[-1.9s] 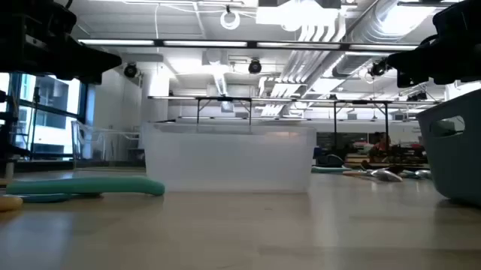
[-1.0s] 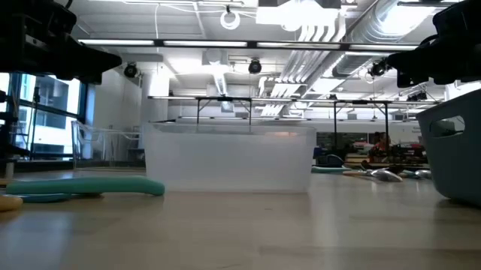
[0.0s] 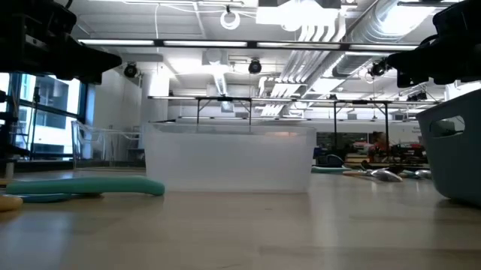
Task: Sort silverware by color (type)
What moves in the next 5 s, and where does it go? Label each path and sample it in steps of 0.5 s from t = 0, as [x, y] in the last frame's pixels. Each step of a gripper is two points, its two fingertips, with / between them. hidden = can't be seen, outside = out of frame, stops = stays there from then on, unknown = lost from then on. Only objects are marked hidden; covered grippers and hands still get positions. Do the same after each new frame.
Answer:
robot's right gripper: [387, 63]/[387, 63] [387, 63]/[387, 63] [387, 63]/[387, 63] [387, 63]/[387, 63] [387, 59]/[387, 59] [395, 8]/[395, 8] [385, 47]/[385, 47] [385, 50]/[385, 50] [385, 59]/[376, 74] [387, 44]/[373, 66] outside

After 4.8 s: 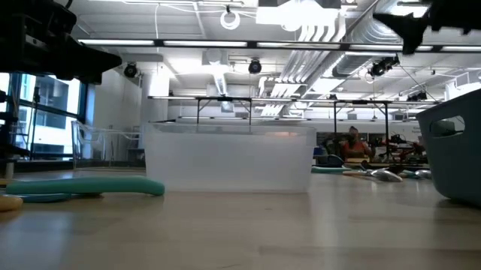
metal spoon with orange handle: [374, 175] [374, 175] [374, 175] [374, 175] [374, 175] [374, 175] [374, 175] [373, 175] [366, 168] [340, 126] [307, 59]
robot's right gripper: outside/[372, 12] outside [325, 37]/[335, 49] [350, 121]/[366, 122] [348, 138]/[366, 140] [348, 165]/[366, 164] [348, 177]/[366, 175] [352, 177]/[358, 176] [352, 177]/[355, 176] [320, 117]/[322, 117] [297, 44]/[298, 46]

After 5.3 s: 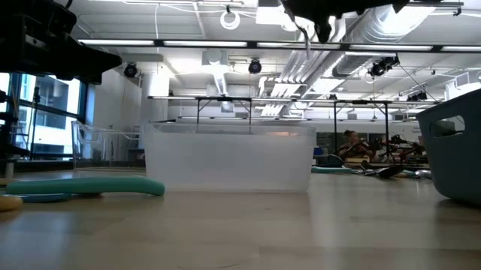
metal spoon with orange handle: [301, 32] [282, 21] [281, 22] [281, 22] [280, 21] [280, 20] [280, 19] [280, 18] [278, 19] [273, 20] [268, 22]
robot's left gripper: [121, 62]/[121, 62] [121, 61]/[121, 61] [118, 15]/[118, 15] [132, 8]/[132, 7] outside outside outside outside outside outside outside
robot's right gripper: [284, 6]/[284, 9] outside outside outside outside outside outside outside outside outside outside

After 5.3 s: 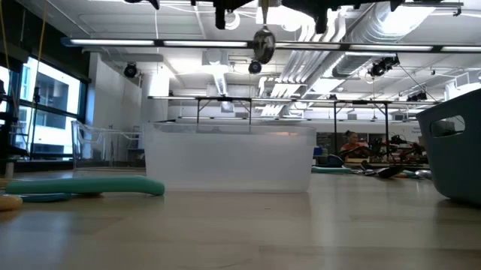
metal spoon with orange handle: [265, 22] [228, 19] [203, 13] [194, 16] [154, 66] [139, 113] [132, 145] [129, 157] [129, 159] [120, 163] [115, 166]
robot's left gripper: outside outside outside outside [176, 48]/[176, 47] [165, 107]/[165, 107] [162, 141]/[162, 141] [155, 158]/[155, 158] [154, 159]/[153, 160] [152, 159]/[149, 161] [162, 151]/[158, 153]
robot's right gripper: outside/[283, 3] outside outside outside outside outside stops

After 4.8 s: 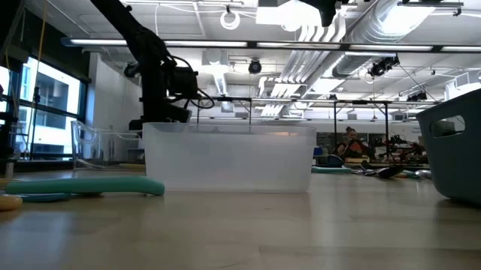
robot's left gripper: [160, 153]/[156, 156] [157, 145]/[154, 147] [174, 89]/[176, 86] [171, 10]/outside [165, 10]/outside [167, 6]/[167, 5] stops

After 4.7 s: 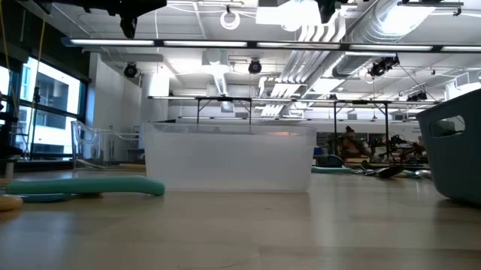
robot's left gripper: [166, 3]/[166, 3] [166, 3]/[166, 3] outside outside [1, 61]/[1, 61] outside [3, 149]/[2, 149] [13, 149]/outside [25, 149]/outside [40, 161]/[1, 162] [35, 176]/outside

